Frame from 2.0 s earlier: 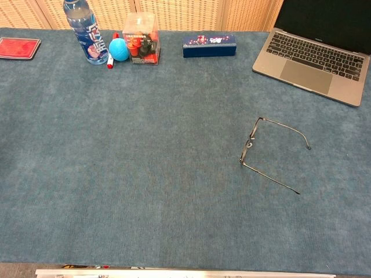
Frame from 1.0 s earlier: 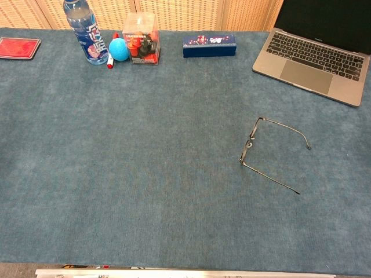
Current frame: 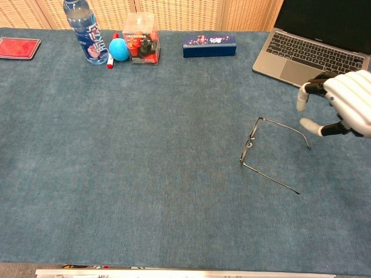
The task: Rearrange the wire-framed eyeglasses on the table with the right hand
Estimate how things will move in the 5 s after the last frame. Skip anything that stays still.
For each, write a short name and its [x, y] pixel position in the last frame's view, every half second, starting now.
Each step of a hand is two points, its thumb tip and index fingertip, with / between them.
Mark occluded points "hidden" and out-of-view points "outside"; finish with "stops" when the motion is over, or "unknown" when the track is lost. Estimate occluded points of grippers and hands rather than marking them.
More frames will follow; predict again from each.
wire-framed eyeglasses: [269, 151] [269, 151] [269, 151] [269, 150] [268, 149] [263, 144] [254, 136] [244, 130] stops
right robot hand: [301, 121]/[300, 109] [288, 120]/[286, 109] [281, 115]/[279, 105] [264, 119]/[262, 109] [259, 120]/[256, 110] [252, 119]/[249, 110] [242, 118]/[238, 108] [229, 105]/[226, 94] [220, 95]/[217, 84] [239, 82]/[237, 70] [262, 69]/[261, 58]

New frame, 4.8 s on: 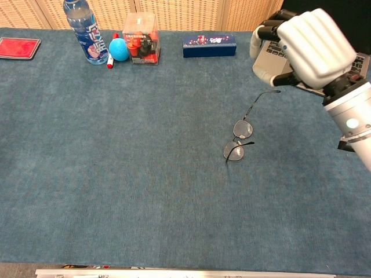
wire-framed eyeglasses: [245, 130] [245, 130] [245, 130] [245, 130] [245, 130] [245, 130] [245, 130] [244, 131] [243, 132] [242, 135] [240, 138]
right robot hand: [254, 68]/[253, 56] [273, 70]/[272, 60] [283, 76]/[281, 66] [276, 85]/[274, 72] [276, 79]/[276, 66] [273, 80]/[273, 64] [273, 81]/[272, 61] [268, 85]/[266, 64] [260, 92]/[260, 72] [254, 101]/[253, 82] [248, 112]/[246, 93]

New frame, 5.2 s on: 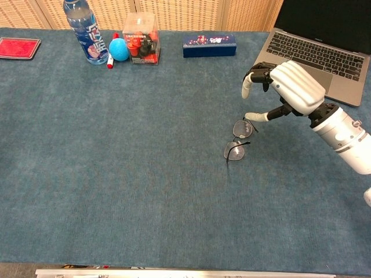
right robot hand: [246, 115]/[244, 97] [243, 125]/[240, 107] [241, 131]/[239, 113] [241, 134]/[238, 117] [241, 134]/[238, 116] [236, 120]/[234, 100] [226, 117]/[225, 94] [226, 126]/[221, 102] [232, 147]/[224, 129] [243, 149]/[235, 131] [245, 149]/[237, 133]

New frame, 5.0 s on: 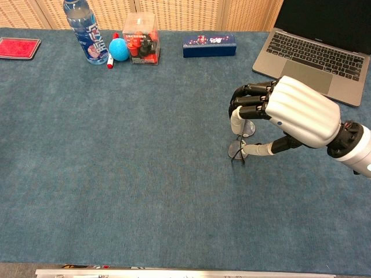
right robot hand: [245, 149]/[237, 133] [250, 143]/[243, 126] [256, 133]/[249, 117] [254, 135]/[247, 118] [248, 135]/[242, 118] [243, 130]/[238, 112] [243, 124]/[239, 105] [246, 123]/[241, 105] [247, 125]/[242, 108] [248, 123]/[243, 106] [249, 122]/[245, 106]

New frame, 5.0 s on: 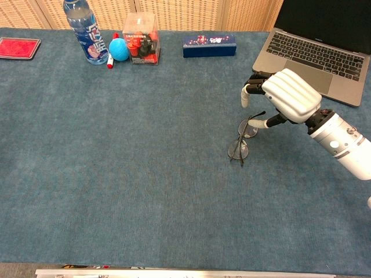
right robot hand: [249, 122]/[245, 106] [251, 123]/[246, 107] [246, 125]/[242, 108] [243, 123]/[239, 106] [243, 123]/[240, 106] [245, 126]/[241, 109] [245, 127]/[242, 111] [245, 121]/[241, 104] [272, 106]/[271, 87] [337, 94]/[337, 71] outside

